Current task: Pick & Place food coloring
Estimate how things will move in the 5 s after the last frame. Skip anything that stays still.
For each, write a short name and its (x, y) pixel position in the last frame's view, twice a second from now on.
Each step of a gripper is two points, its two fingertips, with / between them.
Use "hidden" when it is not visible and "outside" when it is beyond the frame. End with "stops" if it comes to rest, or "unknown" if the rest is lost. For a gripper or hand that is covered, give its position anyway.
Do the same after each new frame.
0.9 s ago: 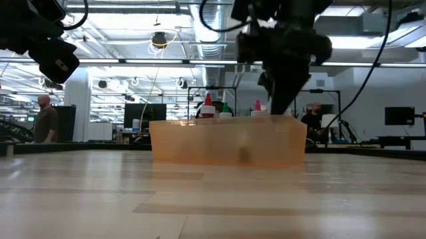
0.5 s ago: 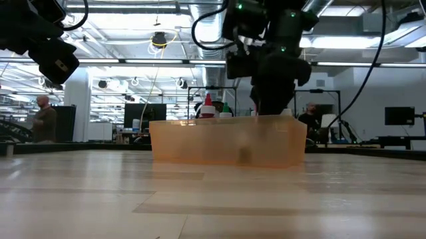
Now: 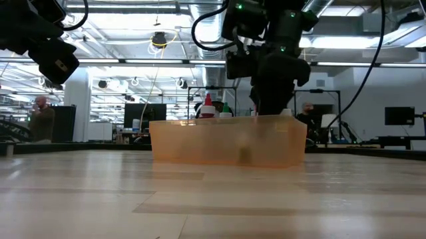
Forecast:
robot's left gripper: (74, 50)/(63, 37) (74, 50)/(63, 37) (74, 50)/(63, 37) (74, 50)/(63, 37) (71, 37)/(58, 23) (70, 28)/(56, 14) (71, 15)/(56, 1) (72, 8)/outside (72, 1)/outside (84, 26)/(70, 15) (85, 33)/(71, 23)
robot's right gripper: (261, 134)/(260, 135) (260, 134)/(259, 134) (261, 134)/(259, 134) (242, 98)/(240, 101) (257, 46)/(253, 55) (267, 56)/(263, 66) (307, 27)/(302, 39) (346, 11)/(338, 25) (360, 26)/(351, 40) (356, 28)/(347, 42) (350, 42)/(342, 55)

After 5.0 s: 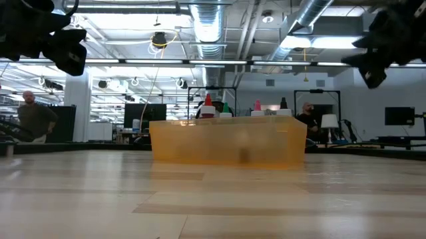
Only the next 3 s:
robot's left gripper: (85, 33)/(71, 23) (85, 24)/(71, 14) (84, 41)/(70, 32) stops
robot's right gripper: (350, 45)/(342, 59) (346, 58)/(341, 72) stops

